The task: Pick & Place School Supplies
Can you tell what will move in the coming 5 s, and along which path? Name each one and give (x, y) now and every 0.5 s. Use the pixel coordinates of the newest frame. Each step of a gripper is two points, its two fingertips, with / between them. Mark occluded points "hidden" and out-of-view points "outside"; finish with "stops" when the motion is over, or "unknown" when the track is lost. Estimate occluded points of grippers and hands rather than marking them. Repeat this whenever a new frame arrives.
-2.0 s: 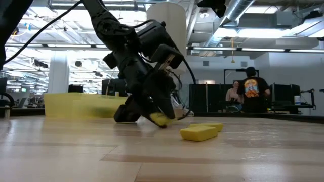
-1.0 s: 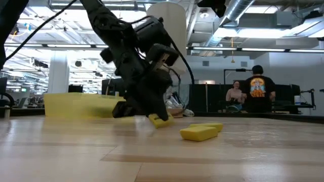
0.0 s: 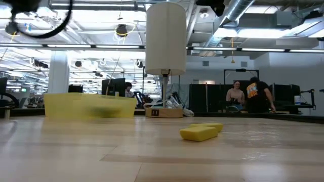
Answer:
robot's left gripper: outside outside outside (143, 25)/(146, 15) (184, 80)/(189, 67) (187, 110)/(193, 99) (200, 100)/(206, 88) (201, 101)/(206, 89) (232, 99)/(237, 84) (202, 102)/(207, 91) (206, 114)/(212, 102)

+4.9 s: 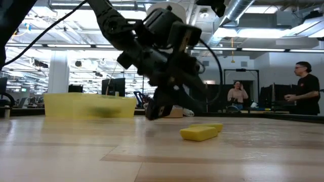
yellow eraser: (206, 127) (206, 127) (206, 127) (206, 127) (206, 127) (206, 127) (206, 127) (206, 127) (204, 123) (201, 122) (201, 122)
robot's left gripper: (203, 109)/(209, 97) (208, 117)/(212, 109) (198, 131)/(203, 124) (191, 137)/(200, 125) (191, 141)/(198, 131) (207, 114)/(213, 102) (203, 132)/(209, 121) (194, 141)/(200, 132) (183, 147)/(189, 140) (181, 146)/(186, 140) (184, 148)/(185, 147)

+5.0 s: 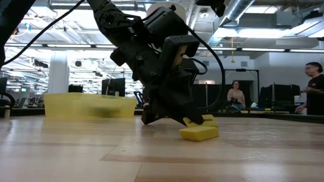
yellow eraser: (201, 122) (123, 67) (45, 12) hidden hidden hidden hidden hidden hidden hidden hidden
robot's left gripper: (184, 148)/(185, 147) (167, 84)/(168, 82) (44, 15)/(44, 11) outside outside outside (171, 34)/(174, 21) (195, 80)/(202, 63) (190, 100)/(197, 86) (191, 109)/(199, 91) (210, 119)/(219, 103)

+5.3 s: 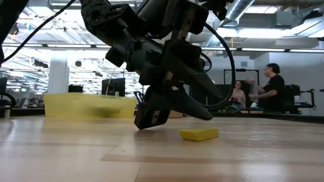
yellow eraser: (199, 133) (199, 133) (199, 133) (199, 133) (199, 133) (199, 132) (198, 131) (202, 132) (206, 133) stops
robot's left gripper: (203, 132)/(212, 117) (188, 141)/(196, 129) (187, 149)/(195, 138) (179, 154)/(187, 144) (178, 156)/(185, 148) (177, 158)/(183, 152) (178, 158)/(182, 154) (178, 158)/(184, 153) (175, 159)/(181, 155) (140, 80)/(144, 74) (113, 70)/(117, 64)
robot's right gripper: (199, 2)/(199, 9) (199, 2)/(199, 9) (199, 4)/(199, 10) (199, 4)/(199, 10) (199, 4)/(199, 10) (199, 4)/(199, 10) (199, 4)/(199, 10) (197, 4)/(197, 10) (186, 24)/(186, 30) outside/(187, 6) (212, 36)/(214, 49)

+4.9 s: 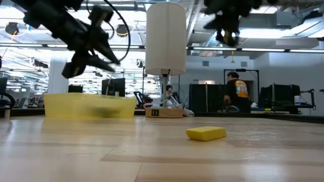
yellow eraser: (206, 133) (206, 133) (206, 133) (206, 133) (206, 133) (206, 133) (203, 132) (192, 129) (182, 125) stops
robot's left gripper: (117, 72)/(121, 66) (111, 56)/(114, 48) (110, 54)/(110, 46) (130, 54)/(132, 48) (118, 69)/(121, 64) (118, 69)/(121, 65) (116, 73)/(119, 69) (107, 88)/(110, 84) (112, 85)/(115, 80) (116, 74)/(119, 69) (122, 55)/(124, 47)
robot's right gripper: (205, 16)/(204, 28) (205, 54)/(210, 69) (195, 51)/(194, 63) (239, 96)/(219, 100) (231, 123)/(208, 121) (220, 115)/(197, 114) (221, 134)/(197, 133) (193, 135)/(181, 134) (166, 120)/(166, 120) (143, 79)/(143, 79) (180, 19)/(178, 27)

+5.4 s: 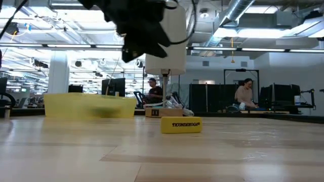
yellow eraser: (181, 125) (181, 125) (181, 125) (181, 125) (180, 124) (178, 112) (165, 64) hidden hidden hidden hidden
robot's left gripper: (166, 56)/(169, 46) (177, 94)/(184, 84) (174, 108)/(183, 98) (172, 124)/(181, 116) (179, 140)/(185, 136) (182, 137)/(184, 136) (160, 40)/(161, 37) outside outside outside outside

